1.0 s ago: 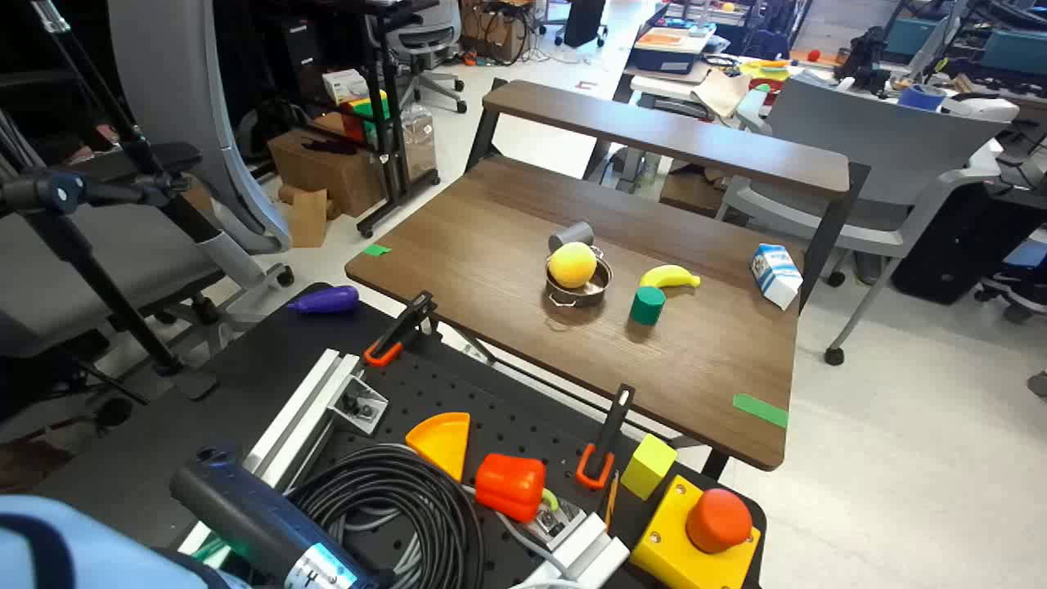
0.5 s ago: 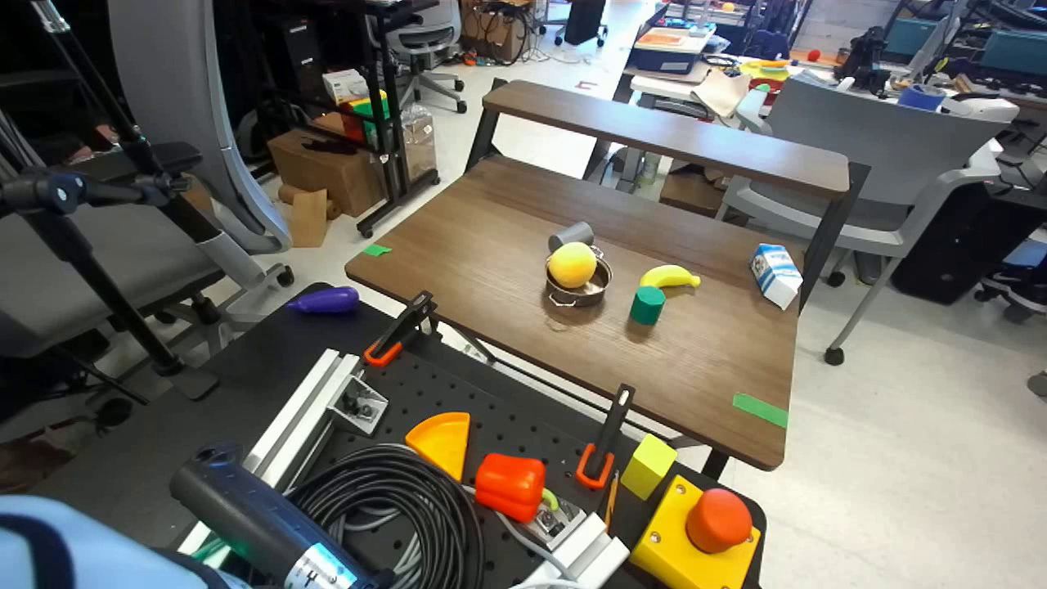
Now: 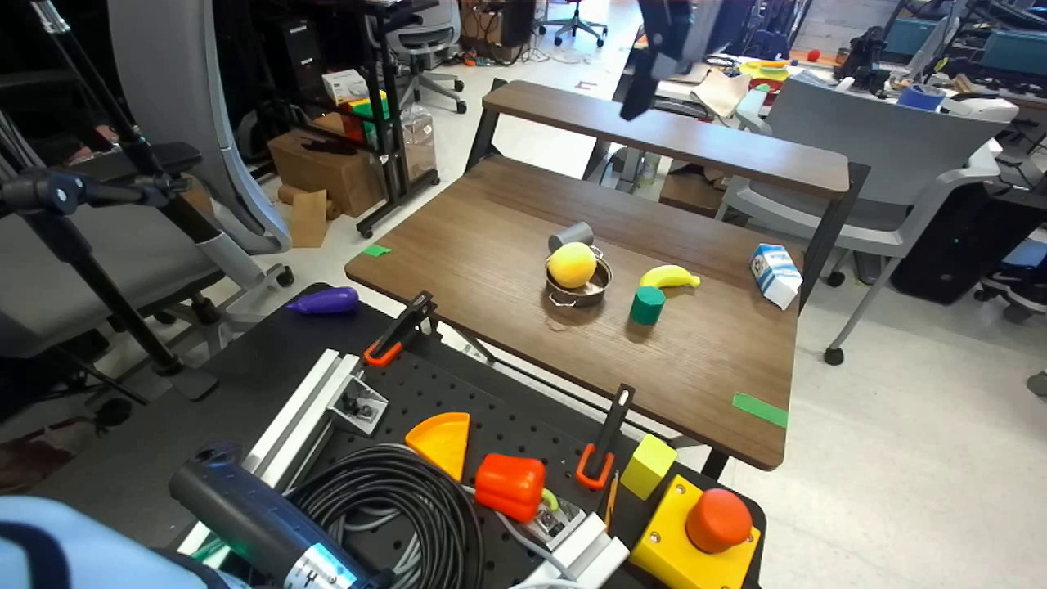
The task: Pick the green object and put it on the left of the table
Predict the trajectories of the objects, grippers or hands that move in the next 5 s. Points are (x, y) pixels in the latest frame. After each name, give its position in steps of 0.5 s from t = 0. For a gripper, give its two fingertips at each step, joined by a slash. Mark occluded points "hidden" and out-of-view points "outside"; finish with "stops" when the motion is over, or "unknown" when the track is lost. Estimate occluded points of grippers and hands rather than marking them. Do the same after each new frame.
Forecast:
green cylinder: (646, 306) (646, 306) (646, 306) (646, 306) (646, 306) (645, 304) (645, 303) (632, 282) (619, 262) (586, 238) (523, 226)
gripper: (629, 108)/(518, 46) (695, 220)/(622, 150) (684, 249)/(635, 194) (666, 294)/(631, 246) (666, 314)/(637, 268) (662, 325)/(635, 280) (653, 319)/(638, 293) (656, 314)/(644, 294) (657, 290)/(640, 270) (600, 249)/(580, 232) (532, 231)/(510, 218)

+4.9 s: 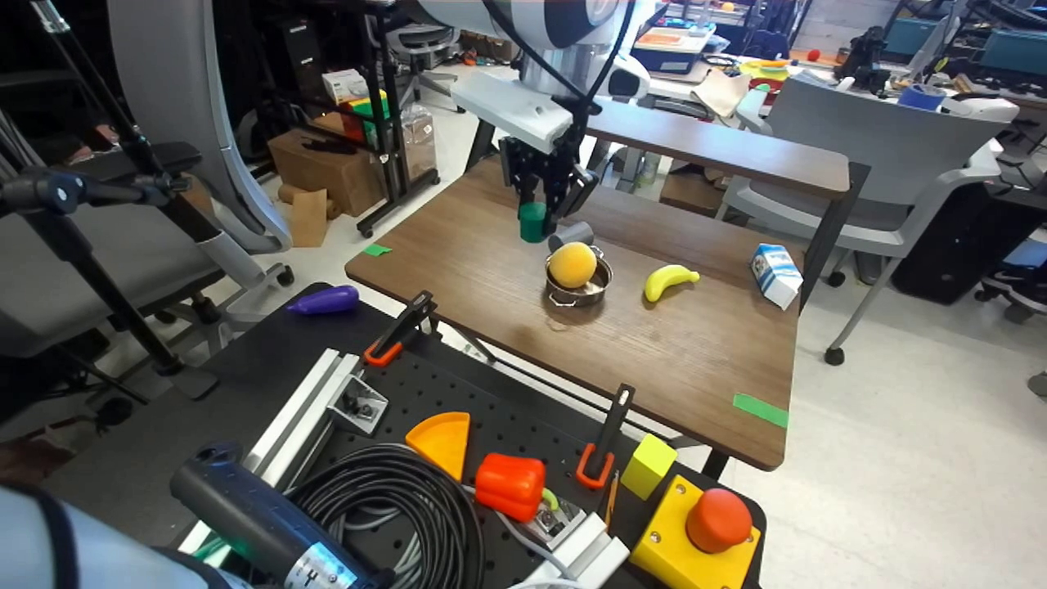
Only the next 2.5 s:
green cylinder: (532, 223) (498, 235) (502, 252) (508, 263) stops
gripper: (547, 233)/(526, 220) (512, 242)/(489, 231) (516, 269)/(493, 260) (523, 265)/(502, 257) (533, 269)/(494, 254) (536, 262)/(483, 243)

